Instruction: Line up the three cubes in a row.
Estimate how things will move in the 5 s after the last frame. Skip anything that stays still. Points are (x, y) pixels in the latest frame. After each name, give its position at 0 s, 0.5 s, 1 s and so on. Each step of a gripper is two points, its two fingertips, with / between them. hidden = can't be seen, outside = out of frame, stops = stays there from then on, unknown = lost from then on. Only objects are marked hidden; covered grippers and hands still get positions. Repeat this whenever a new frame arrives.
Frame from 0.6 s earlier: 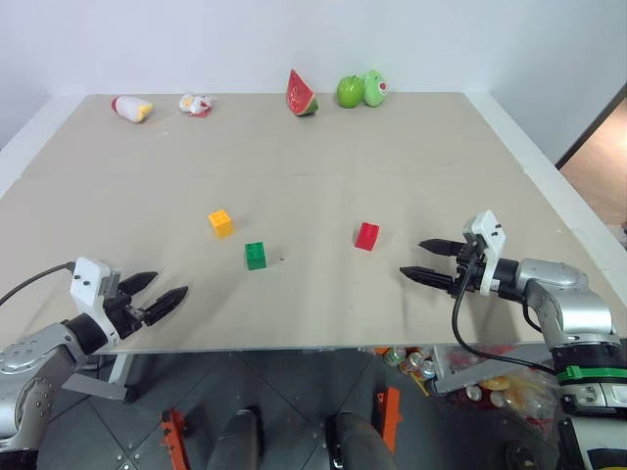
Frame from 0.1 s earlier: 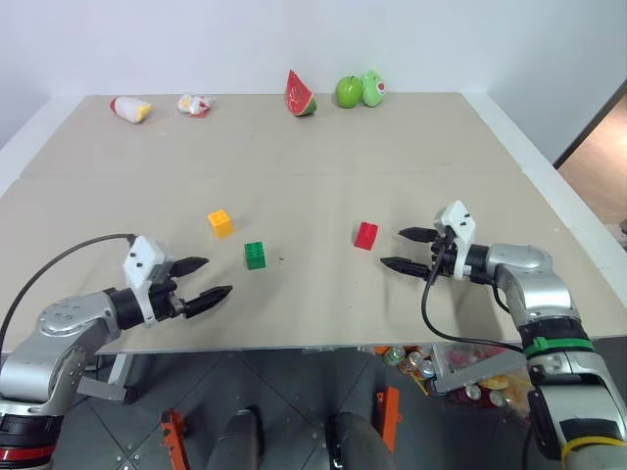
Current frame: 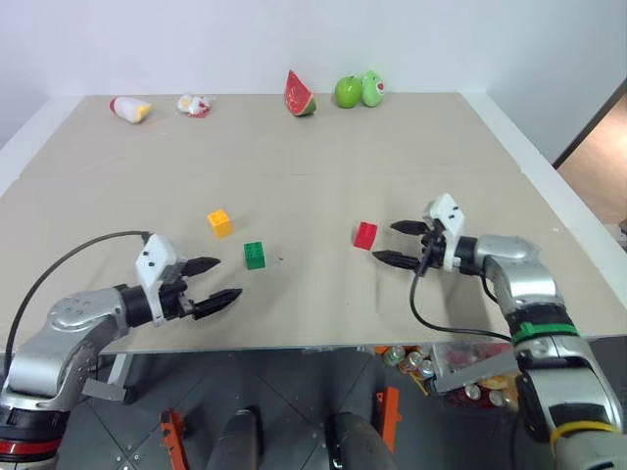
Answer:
red cube: (366, 236) (363, 253) (359, 270) (353, 286) stops
green cube: (255, 256) (254, 255) (253, 255) (252, 255) (250, 255) (249, 255) (250, 254) (252, 254) (266, 260) (296, 276) (298, 283)
left gripper: (220, 260)/(243, 290) (222, 260)/(244, 289) (224, 260)/(246, 289) (224, 260)/(246, 289) (216, 258)/(238, 285) (208, 256)/(229, 281) (227, 249)/(247, 277) (248, 246)/(265, 272) (264, 257)/(274, 272) (293, 270)/(301, 289) (296, 277)/(303, 296)
right gripper: (390, 225)/(371, 253) (376, 242)/(364, 268) (363, 260)/(356, 283) (349, 275)/(346, 299) (371, 248)/(370, 281) (393, 221)/(394, 262) (381, 220)/(380, 262) (368, 226)/(367, 269) (369, 220)/(366, 262) (391, 208)/(383, 247) (394, 211)/(385, 248)

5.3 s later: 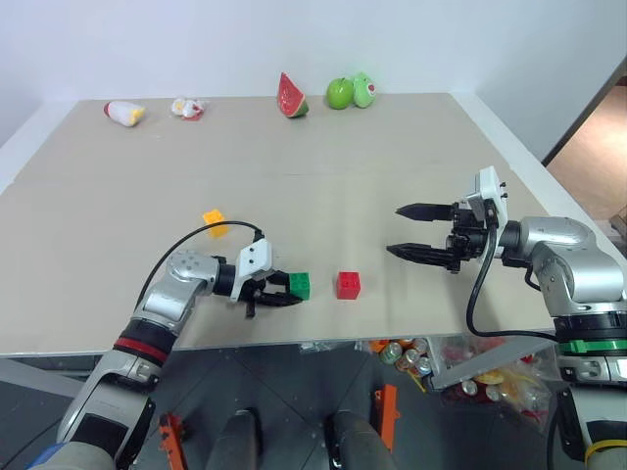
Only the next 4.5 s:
yellow cube: (216, 223) (212, 224) (209, 224) (209, 224) (216, 232) (224, 242) (233, 253) (245, 292) stops
left gripper: (297, 280)/(304, 299) (248, 259)/(261, 284) (194, 233)/(217, 258) (182, 231)/(207, 250) (193, 236)/(214, 253) (211, 243)/(226, 259) (228, 250)/(237, 265) (241, 285)/(246, 305) (241, 282)/(246, 303) (243, 280)/(248, 305)
right gripper: (396, 211)/(386, 248) (372, 196)/(363, 234) (339, 191)/(331, 228) (331, 200)/(323, 239) (337, 202)/(328, 240) (346, 202)/(335, 240) (356, 203)/(343, 239) (389, 204)/(373, 238) (392, 205)/(376, 238) (395, 205)/(379, 237)

